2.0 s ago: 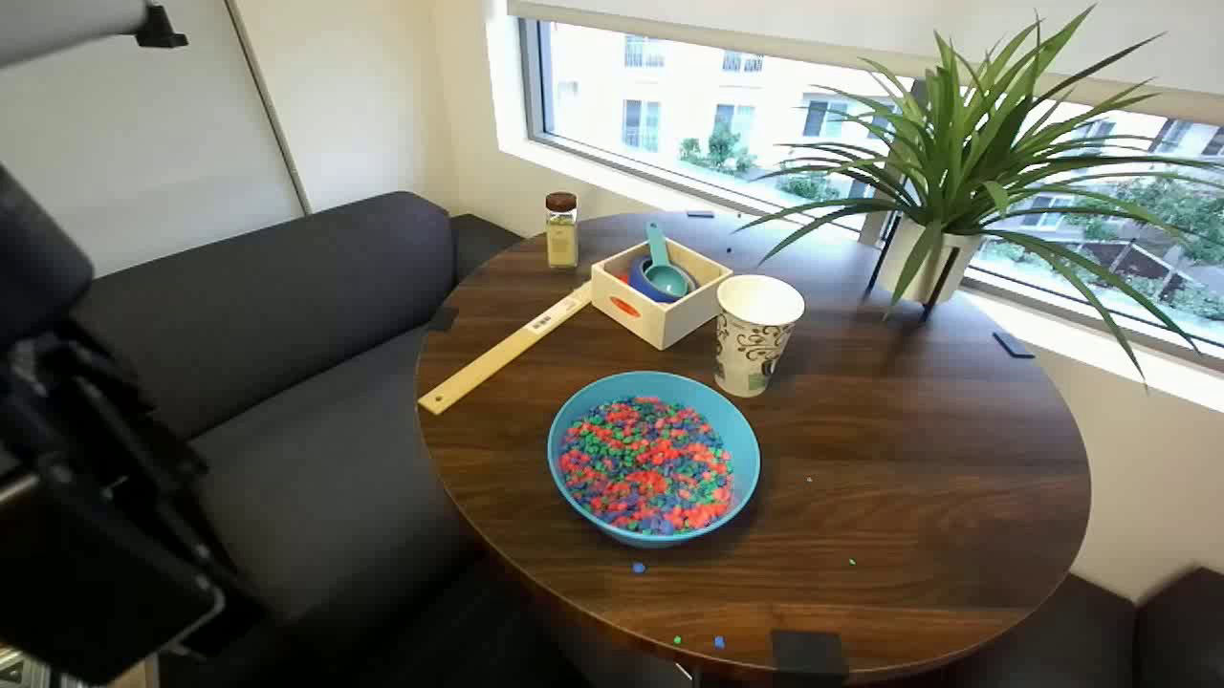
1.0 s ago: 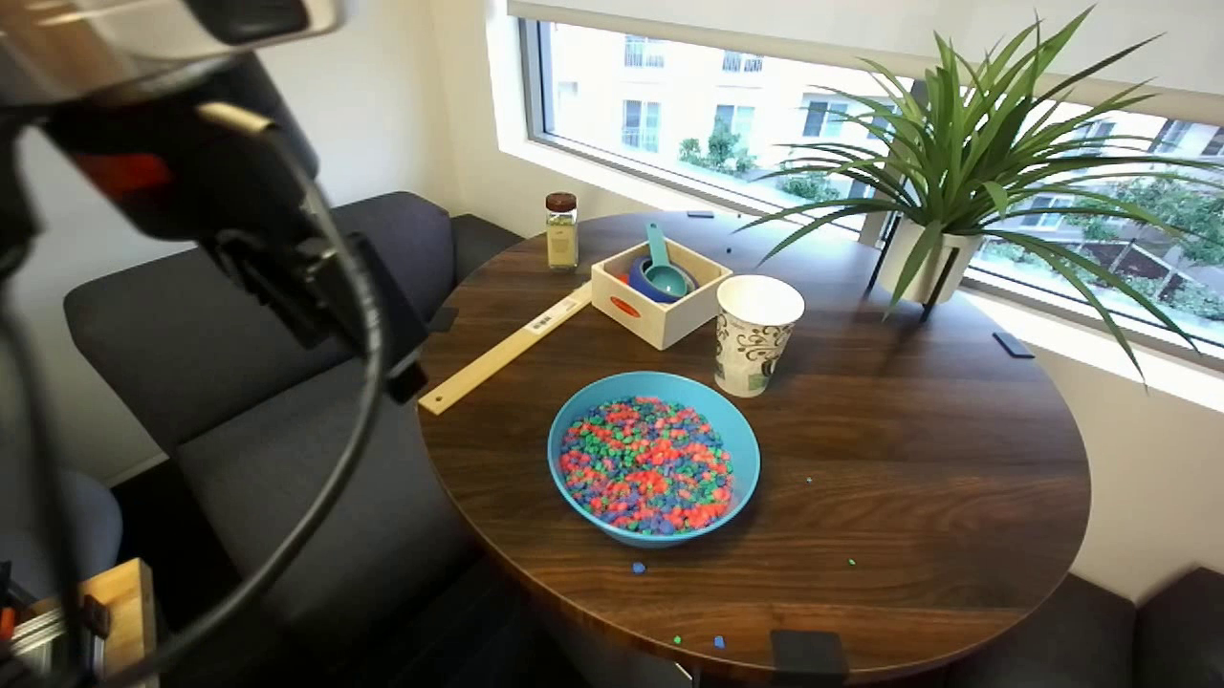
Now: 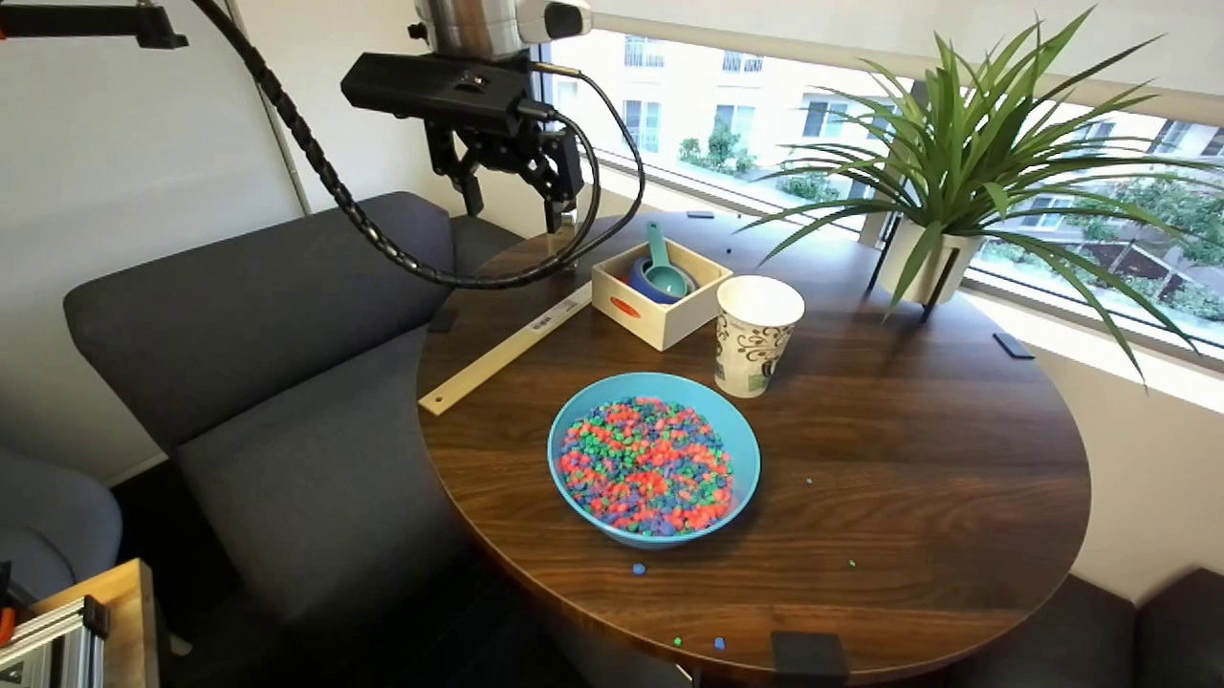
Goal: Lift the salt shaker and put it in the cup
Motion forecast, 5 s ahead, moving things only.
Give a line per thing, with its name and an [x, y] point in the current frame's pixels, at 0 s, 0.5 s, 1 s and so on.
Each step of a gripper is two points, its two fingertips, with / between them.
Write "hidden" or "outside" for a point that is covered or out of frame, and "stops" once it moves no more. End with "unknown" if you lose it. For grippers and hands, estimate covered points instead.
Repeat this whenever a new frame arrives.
glass salt shaker with brown cap: [560, 231] [560, 231] [560, 231] [560, 231] [561, 231] [562, 231] [568, 209] [590, 124] [642, 74] [681, 73] [730, 78]
gripper: [553, 228]/[480, 215] [565, 219]/[499, 210] [577, 197]/[514, 202] [603, 215]/[544, 216] [593, 238]/[541, 234] [583, 233]/[544, 231] [577, 225]/[547, 224] [584, 136]/[552, 136] [688, 61]/[651, 63] [693, 66]/[655, 68] [760, 78]/[717, 80]

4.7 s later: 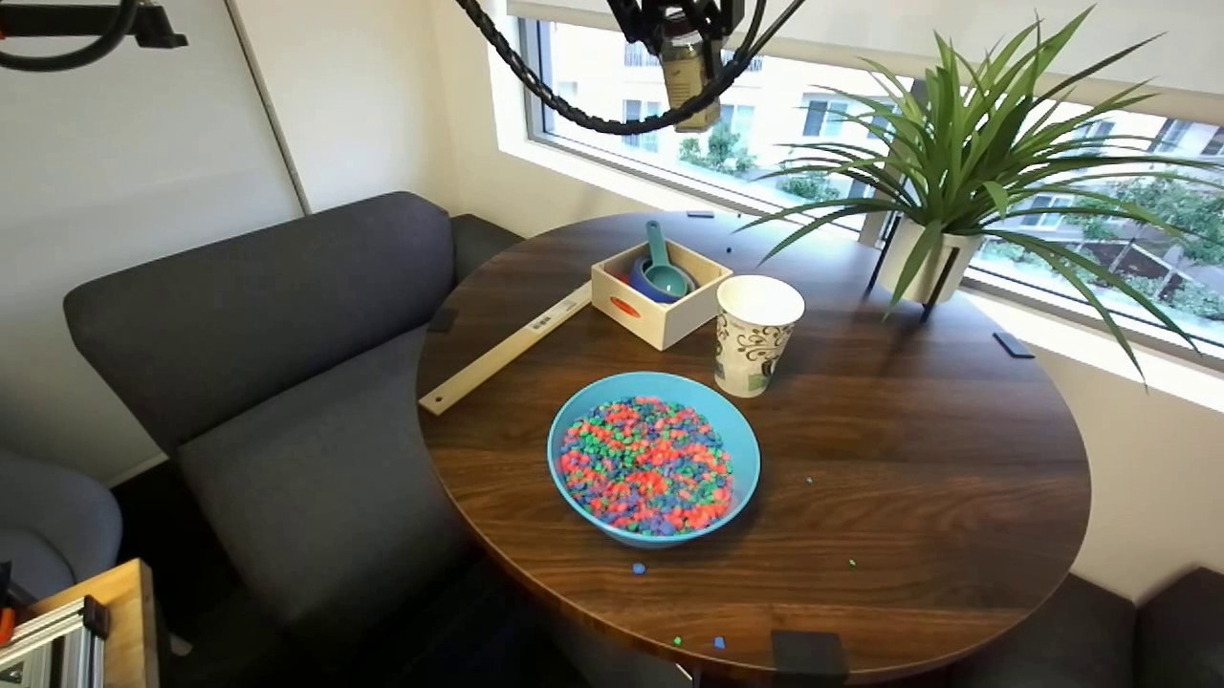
glass salt shaker with brown cap: [690, 76] [764, 80] [804, 93] [823, 113] [802, 147] [781, 181] [766, 218] [760, 250] [756, 274] [750, 308] [750, 327]
gripper: [718, 74]/[678, 76] [798, 82]/[752, 81] [868, 103]/[818, 96] [869, 126]/[819, 116] [956, 210]/[906, 187] [836, 229]/[798, 205] [799, 230]/[763, 210] [790, 253]/[759, 230] [789, 262]/[758, 239] [777, 322]/[749, 297] [776, 323]/[732, 285]

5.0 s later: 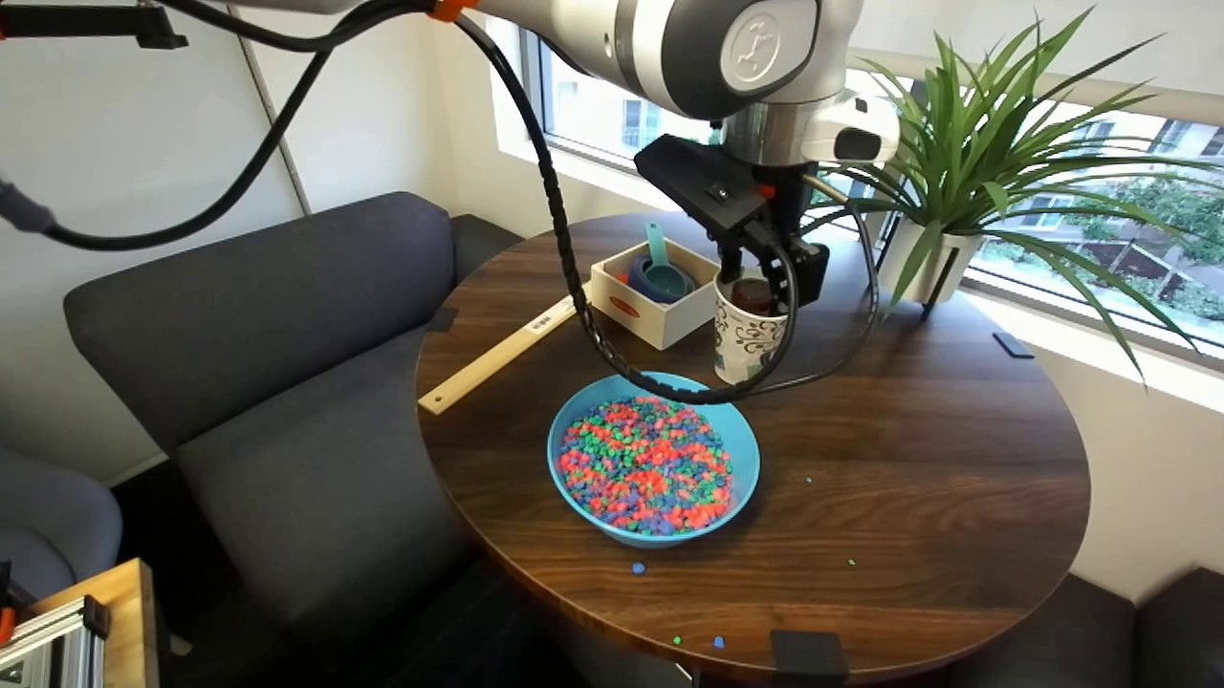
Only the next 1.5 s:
patterned white paper cup: [752, 327] [737, 312] stops
gripper: [776, 323]/[732, 285] [772, 295]/[724, 257] [751, 309]/[733, 294] [753, 237]/[744, 231]

